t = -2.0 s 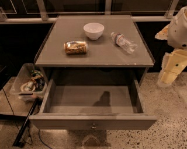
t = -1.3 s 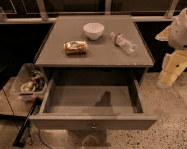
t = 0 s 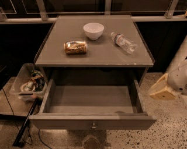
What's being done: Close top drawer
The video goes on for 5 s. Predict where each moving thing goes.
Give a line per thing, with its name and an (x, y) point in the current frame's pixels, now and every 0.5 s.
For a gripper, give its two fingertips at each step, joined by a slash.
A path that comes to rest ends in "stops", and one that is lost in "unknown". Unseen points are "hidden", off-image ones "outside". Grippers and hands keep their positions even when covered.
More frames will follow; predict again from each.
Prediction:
yellow-fingered robot gripper: (148, 92)/(150, 95) (148, 92)/(149, 95) (143, 99)/(145, 103) (138, 110)/(139, 113) (136, 117)/(136, 120) (131, 120)/(131, 123) (123, 125)/(123, 128) (121, 126)/(121, 129) (117, 127)/(117, 130) stops

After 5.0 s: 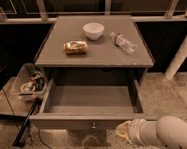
gray wooden drawer: (93, 98) (93, 98) (93, 93) (94, 88) (94, 86) (94, 84) (94, 84) (94, 82) stops
yellow-fingered robot gripper: (116, 128)/(116, 131) (117, 125)/(114, 137) (120, 115)/(113, 145) (112, 106)/(107, 120) (108, 101)/(107, 104) (108, 98)/(108, 100) (108, 97)/(108, 100) (113, 87)/(106, 114) (115, 83)/(106, 119) (120, 88)/(110, 119) (121, 97)/(115, 110)

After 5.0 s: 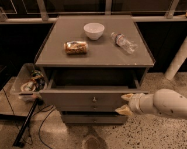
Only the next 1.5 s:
yellow-fingered robot gripper: (121, 97)/(115, 110) (121, 97)/(117, 107) (121, 98)/(119, 103) (121, 99)/(120, 101)

